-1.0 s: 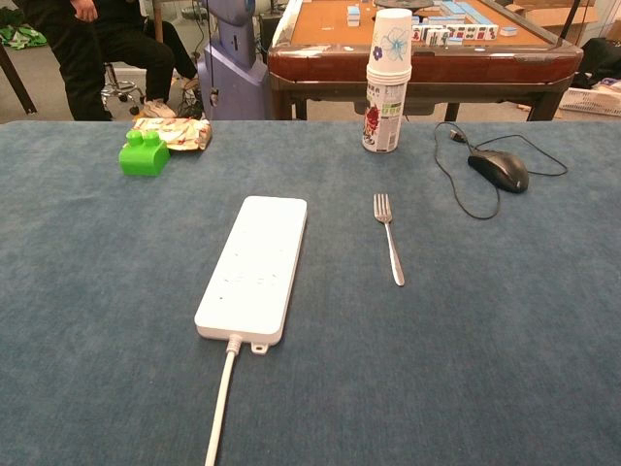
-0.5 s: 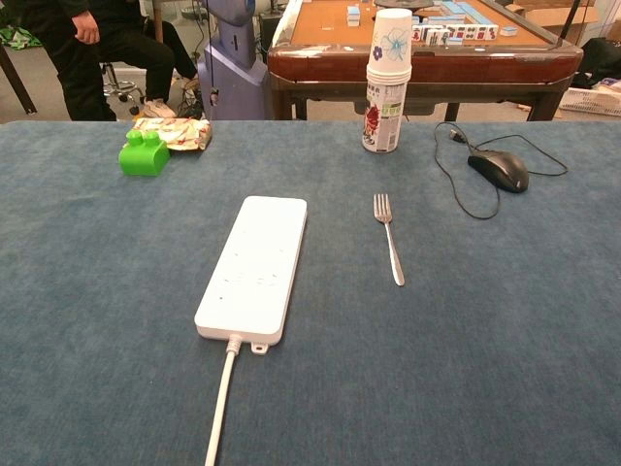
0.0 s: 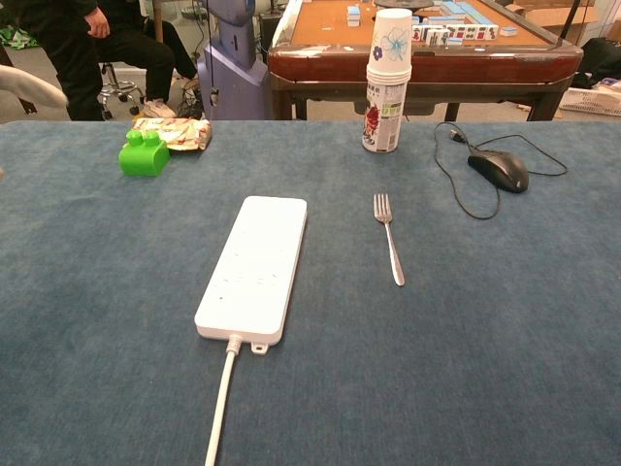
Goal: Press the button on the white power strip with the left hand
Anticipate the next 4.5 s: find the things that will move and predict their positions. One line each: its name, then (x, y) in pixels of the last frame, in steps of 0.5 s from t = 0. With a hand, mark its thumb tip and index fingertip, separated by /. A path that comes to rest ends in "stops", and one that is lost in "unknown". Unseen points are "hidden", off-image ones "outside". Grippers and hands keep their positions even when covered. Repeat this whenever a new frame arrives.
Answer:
white and black robot hand: (1, 173)/(64, 102) (139, 220)/(221, 201) (193, 260)/(265, 244) (193, 288)/(258, 275) (185, 306)/(249, 295) (180, 308)/(242, 301) (186, 303)/(242, 301) (191, 297)/(243, 298) (164, 265)/(219, 259) (61, 177)/(123, 145)

